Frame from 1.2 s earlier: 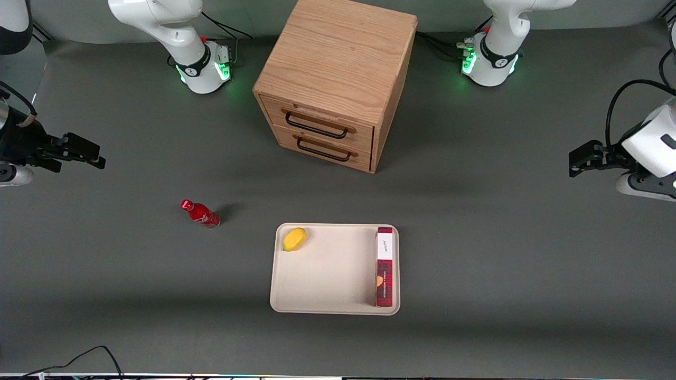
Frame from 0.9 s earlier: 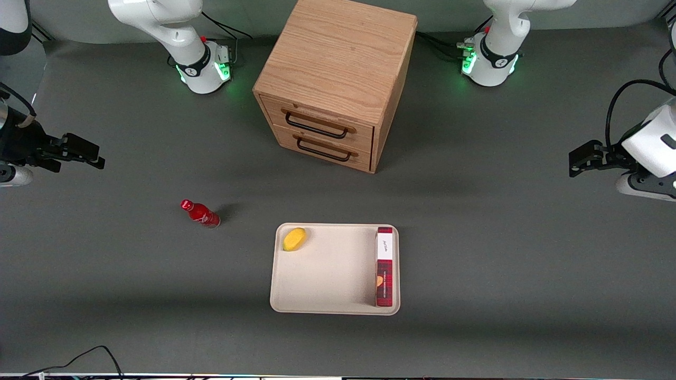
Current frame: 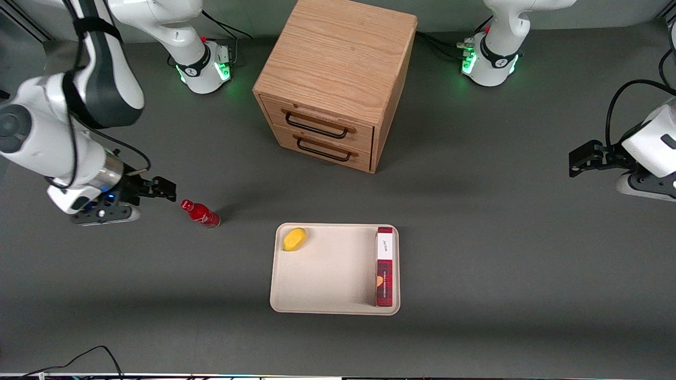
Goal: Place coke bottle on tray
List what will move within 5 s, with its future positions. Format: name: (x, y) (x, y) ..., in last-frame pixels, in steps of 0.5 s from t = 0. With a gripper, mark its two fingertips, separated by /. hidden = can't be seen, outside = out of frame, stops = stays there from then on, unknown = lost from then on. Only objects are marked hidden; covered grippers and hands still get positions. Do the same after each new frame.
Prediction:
red coke bottle: (201, 214) (201, 214) (201, 214) (201, 214) (183, 202) (146, 178) (149, 187) (209, 222) (262, 250) (282, 270) (284, 277)
gripper: (139, 202)/(173, 198) (164, 203)/(194, 200) (173, 206)/(201, 202) (183, 208)/(194, 206) (175, 202)/(185, 200) (111, 158)/(124, 157) (104, 170)/(118, 169) (202, 213)/(215, 211) (246, 245)/(258, 243) (267, 263)/(278, 261) (270, 270)/(280, 268)

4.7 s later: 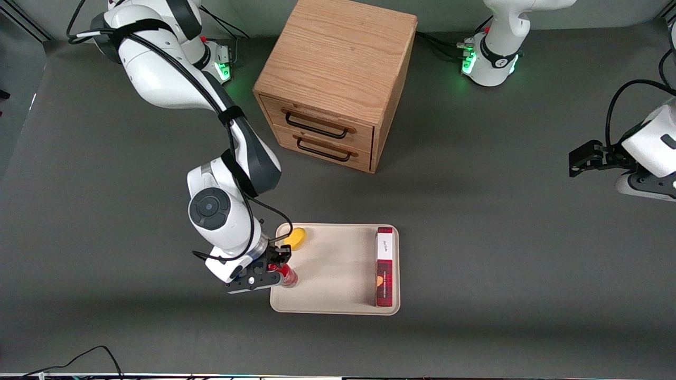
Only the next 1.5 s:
gripper: (269, 267)/(280, 265) (266, 272)/(281, 270) (244, 274)/(278, 270) (169, 233)/(206, 230)

